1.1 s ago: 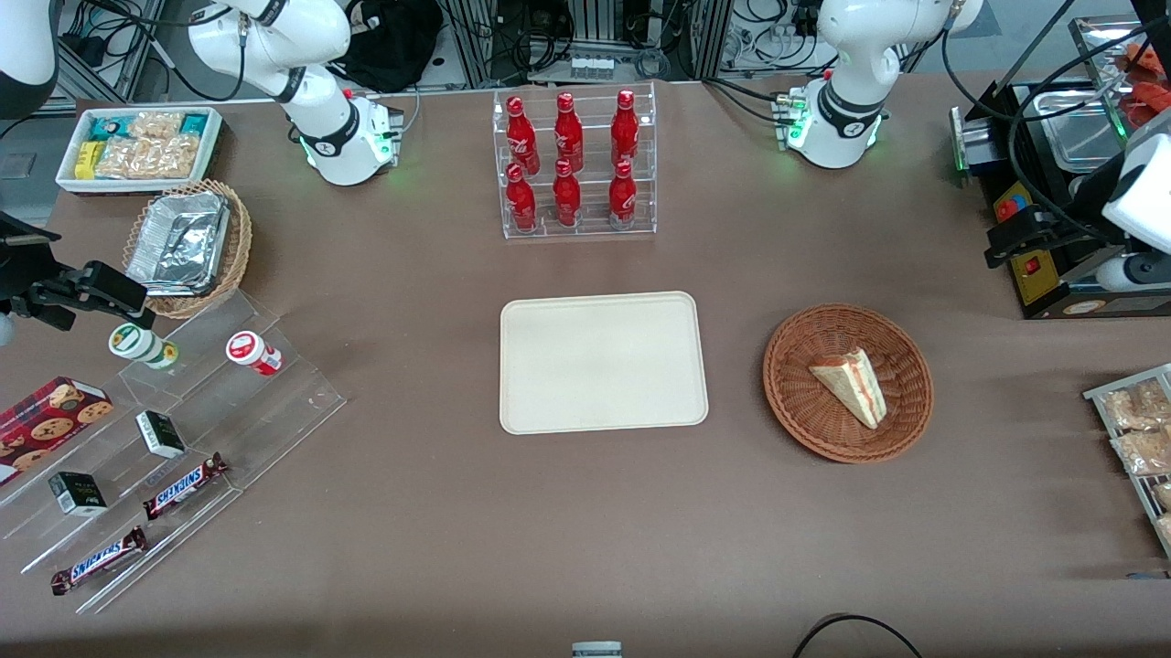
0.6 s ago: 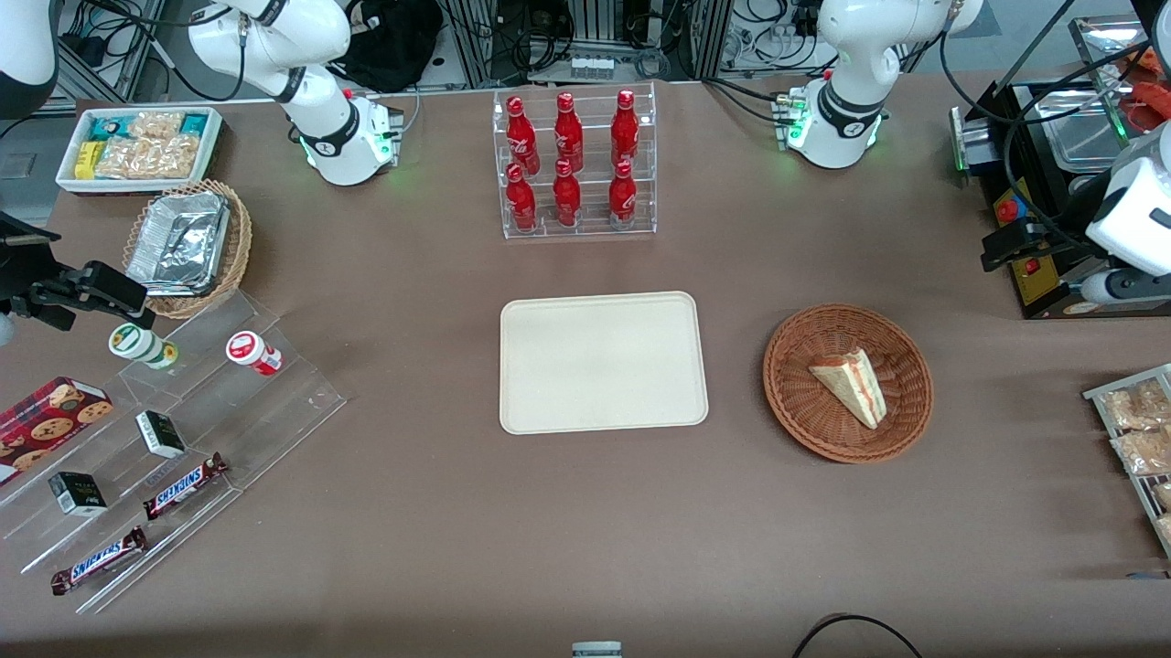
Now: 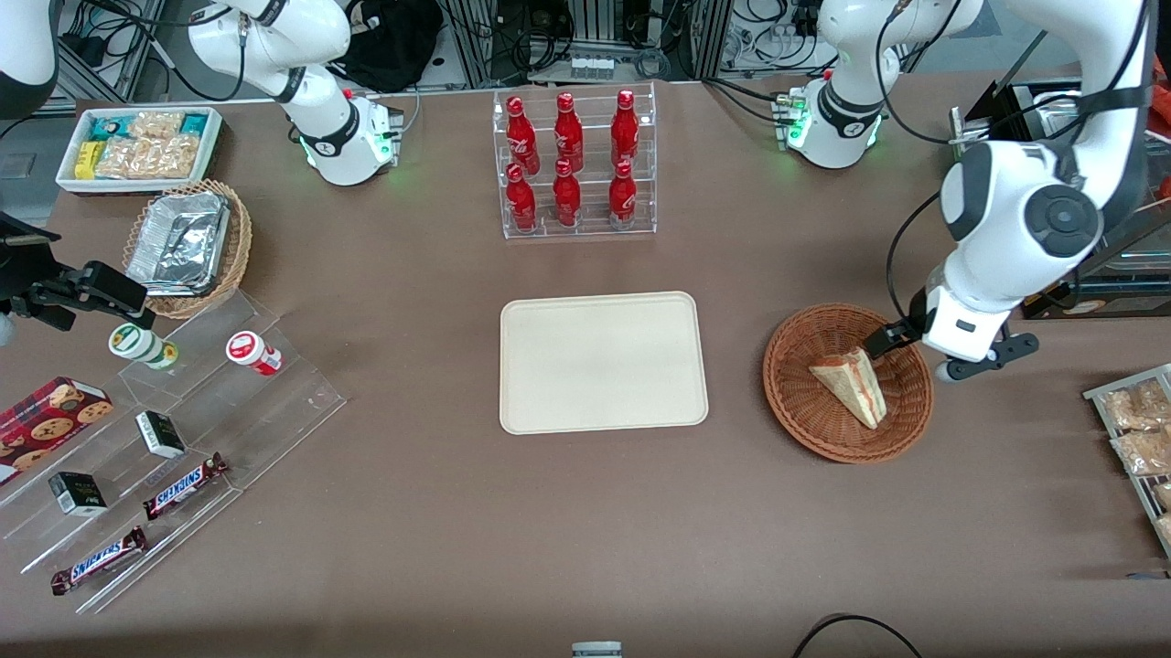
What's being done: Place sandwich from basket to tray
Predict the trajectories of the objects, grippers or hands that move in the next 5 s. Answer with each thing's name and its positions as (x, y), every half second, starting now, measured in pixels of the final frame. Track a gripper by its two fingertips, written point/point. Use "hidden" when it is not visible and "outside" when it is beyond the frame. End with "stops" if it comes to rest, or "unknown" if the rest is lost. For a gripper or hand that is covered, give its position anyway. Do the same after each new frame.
triangular sandwich: (851, 386) (851, 386) (851, 388) (853, 391) (821, 385) (733, 365) (643, 355) (608, 369) (603, 366) stops
gripper: (873, 354)/(923, 334) (852, 364)/(895, 341) (835, 377)/(874, 353) (836, 378)/(859, 364) (857, 367)/(869, 360) (748, 333)/(757, 331) (630, 316)/(638, 316) (599, 341)/(606, 341) (598, 340)/(607, 340) (585, 333)/(619, 331) (624, 316)/(682, 304)

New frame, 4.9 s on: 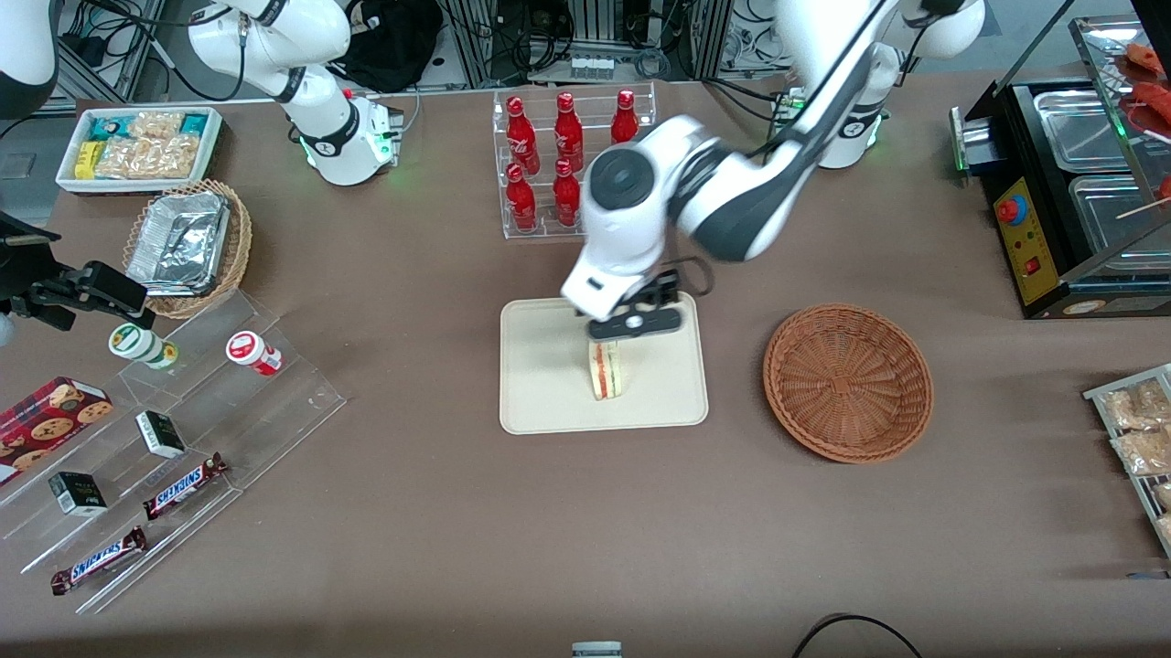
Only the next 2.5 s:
gripper: (603, 319)/(658, 310) (752, 293)/(818, 272) (914, 247)/(991, 237) (985, 233)/(1063, 231) (970, 231)/(1050, 231) (996, 232)/(1077, 229)

